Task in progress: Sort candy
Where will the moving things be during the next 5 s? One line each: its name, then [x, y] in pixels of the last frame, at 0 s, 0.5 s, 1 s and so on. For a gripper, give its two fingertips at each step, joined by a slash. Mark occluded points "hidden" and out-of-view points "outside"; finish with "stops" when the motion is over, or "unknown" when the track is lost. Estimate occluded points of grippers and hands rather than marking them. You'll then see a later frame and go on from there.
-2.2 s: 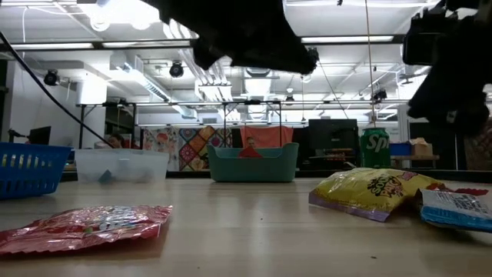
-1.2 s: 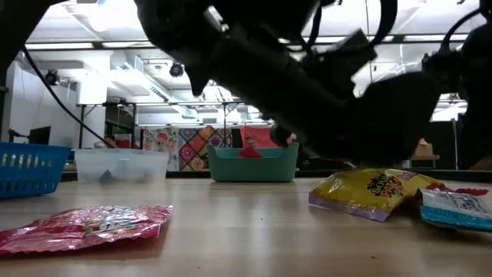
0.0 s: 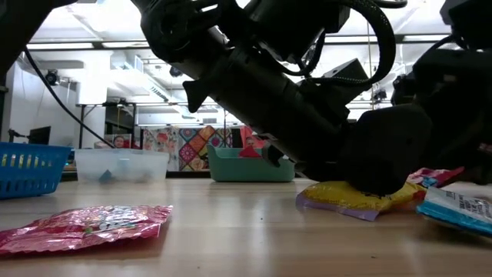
red Skittles packet: [429, 182] [427, 180] [415, 173] [381, 111] [347, 43] [328, 29] [321, 35] [300, 56] [265, 87] [252, 113] [251, 131]
robot's left gripper: [376, 192]/[376, 192] [376, 192]/[376, 192] [378, 187]/[378, 187] [339, 83]/[339, 83] outside [289, 22]/outside [306, 23]/[318, 7] [302, 26]/[302, 25] [263, 69]/[263, 69] [256, 100]/[256, 100] [251, 119]/[251, 119]
robot's right gripper: [405, 174]/[412, 194] [395, 180]/[404, 198] [400, 189]/[400, 190] [367, 120]/[367, 120] [338, 36]/[337, 36] [315, 34]/[315, 34] [314, 39]/[314, 39] [317, 33]/[314, 41] [330, 47]/[331, 59] [332, 56]/[333, 67] [329, 61]/[331, 71]

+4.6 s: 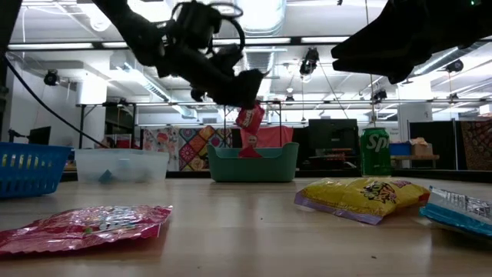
red Skittles packet: [250, 119] [251, 134] hidden hidden hidden hidden hidden hidden hidden hidden hidden
red candy packet: [249, 158] [249, 158] [249, 158] [249, 158] [249, 158] [249, 159] [246, 160] [241, 163] stops
robot's left gripper: [252, 104]/[252, 104] [251, 118]/[252, 118] [247, 123]/[253, 121] [243, 139]/[245, 139] [243, 147]/[243, 147] [255, 135]/[255, 135] [255, 149]/[255, 149] [242, 154]/[242, 154] [244, 145]/[244, 145] [258, 112]/[258, 112] [240, 65]/[240, 65]
robot's right gripper: [332, 57]/[333, 68] [329, 61]/[331, 71] [329, 61]/[331, 71] [330, 65]/[332, 74] [329, 67]/[331, 75] [329, 70]/[331, 78] [331, 74]/[333, 82] [331, 74]/[333, 82] [331, 74]/[333, 82] [335, 69]/[334, 83] [355, 37]/[346, 64]

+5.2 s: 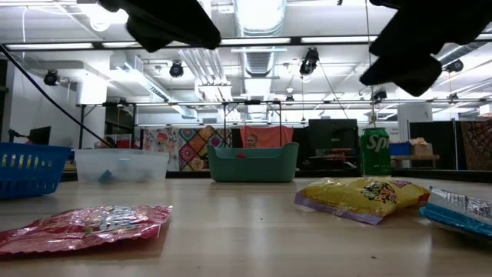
white and blue Hershey's packet: hidden hidden hidden hidden hidden hidden [381, 178] [361, 124] [347, 71] [346, 42] [344, 13]
white and blue candy packet: [464, 211] [464, 211] [464, 211] [464, 211] [464, 211] [438, 211] [430, 212] stops
robot's left gripper: [217, 44]/[217, 44] [157, 39]/[157, 39] [91, 30]/[75, 9] [53, 54]/[25, 30] [51, 82]/[24, 62] [53, 82]/[26, 63] [94, 81]/[79, 67] [116, 34]/[98, 23] outside outside outside
robot's right gripper: [372, 55]/[364, 80] outside/[475, 144] outside outside/[469, 180] [408, 176]/[401, 173] [394, 211]/[387, 199] [377, 201]/[375, 199] [361, 146]/[361, 146] [323, 18]/[322, 20] outside outside

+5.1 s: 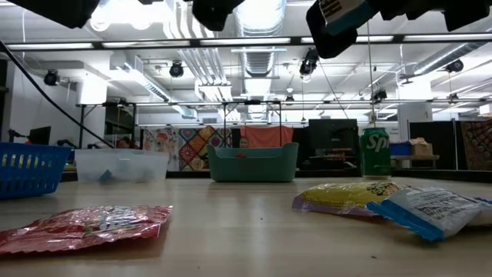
white and blue Hershey's packet: [344, 8] [342, 16] [342, 16] [342, 15] [342, 13] [270, 41] [149, 90] [126, 125] [126, 159] [126, 169] [126, 170]
robot's left gripper: outside outside outside outside outside outside [167, 76]/[167, 76] [144, 118]/[145, 119] [139, 129]/[145, 133] [177, 97]/[183, 97] [182, 24]/[186, 11]
robot's right gripper: outside outside outside outside outside outside [290, 27]/[286, 55] [288, 30]/[284, 57] [286, 33]/[284, 60] [304, 30]/[301, 63] [339, 48]/[338, 75]

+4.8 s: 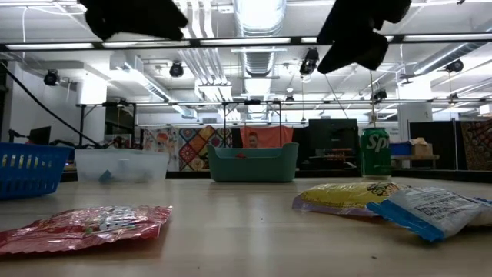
yellow Sour Patch packet: [354, 199] [354, 199] [354, 199] [352, 198] [340, 180] [318, 110] [298, 71] [281, 45] [214, 46] [40, 79] [18, 92]
robot's left gripper: [183, 39]/[187, 30] [189, 27]/[193, 12] [206, 20]/[212, 3] [207, 20]/outside [206, 24]/[211, 4] [211, 31]/[220, 9] [252, 57]/[276, 38] [263, 49]/[269, 45] [231, 27]/[231, 27] [20, 77]/[20, 77] outside
robot's right gripper: [320, 44]/[320, 69] [389, 38]/[384, 74] [460, 100]/[451, 131] [364, 175]/[371, 182] [351, 199]/[353, 199] [319, 110]/[320, 111] [287, 50]/[287, 51] [286, 50]/[287, 52] [289, 21]/[292, 39] [296, 29]/[298, 47] [295, 29]/[298, 47]

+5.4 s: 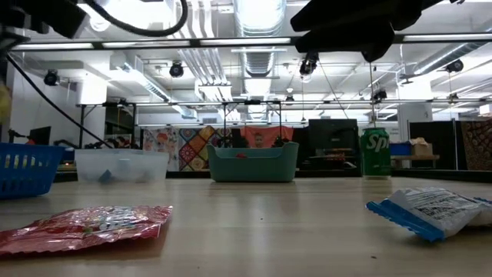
yellow Sour Patch packet: [0, 102] [6, 130] [14, 135] [12, 137] [7, 140] [2, 142] [4, 140] [8, 138] [3, 151] [3, 155] [3, 160]
robot's left gripper: outside outside [17, 104]/[8, 110] [8, 93]/outside [52, 91]/[52, 92] outside outside [49, 96]/[49, 96] [2, 132]/[2, 132] outside outside
robot's right gripper: [294, 30]/[297, 48] [292, 33]/[296, 51] [292, 34]/[296, 52] [293, 33]/[296, 52] [293, 33]/[296, 52] [296, 37]/[298, 56] [297, 39]/[299, 57] [299, 43]/[300, 60] stops

